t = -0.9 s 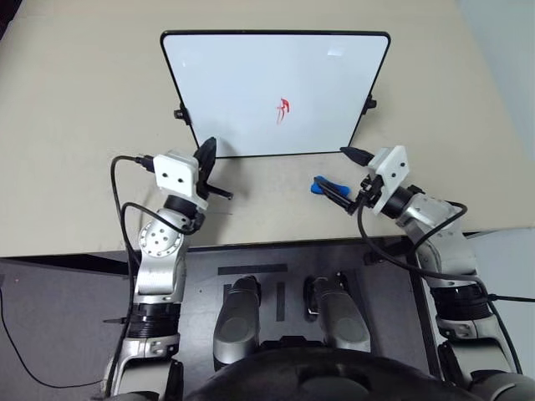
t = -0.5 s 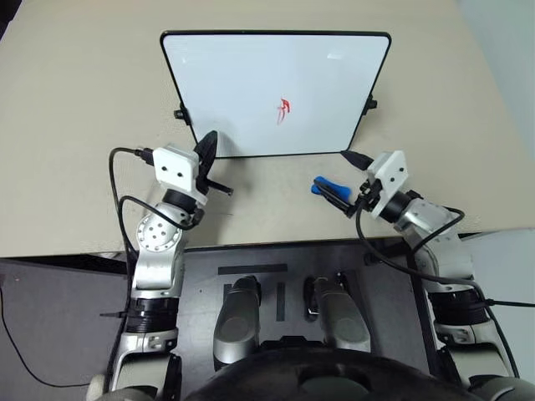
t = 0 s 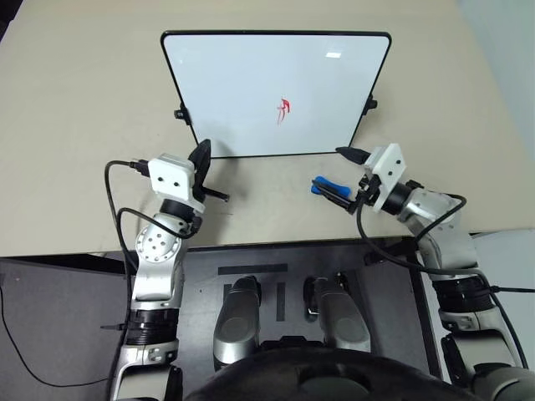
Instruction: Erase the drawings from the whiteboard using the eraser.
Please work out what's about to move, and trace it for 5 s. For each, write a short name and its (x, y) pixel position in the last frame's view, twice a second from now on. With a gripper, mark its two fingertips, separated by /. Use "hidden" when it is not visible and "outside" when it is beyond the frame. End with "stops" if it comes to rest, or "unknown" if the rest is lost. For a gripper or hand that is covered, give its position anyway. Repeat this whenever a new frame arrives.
blue bone-shaped eraser: (331, 189) (331, 189) (332, 186) (324, 176) (309, 150) (293, 123) (294, 92) (283, 115) (287, 86) (281, 114) (286, 124)
left gripper: (208, 139)/(209, 145) (220, 142)/(221, 148) (223, 143)/(224, 148) (225, 142)/(225, 148) stops
right gripper: (336, 150)/(312, 180) (334, 175)/(318, 211) (330, 179)/(316, 215) (322, 174)/(313, 196) (306, 150)/(301, 163) (291, 125)/(288, 129) (291, 95)/(288, 102) (280, 117)/(278, 123) (284, 90)/(281, 96) (278, 117)/(276, 123) (283, 126)/(281, 131)

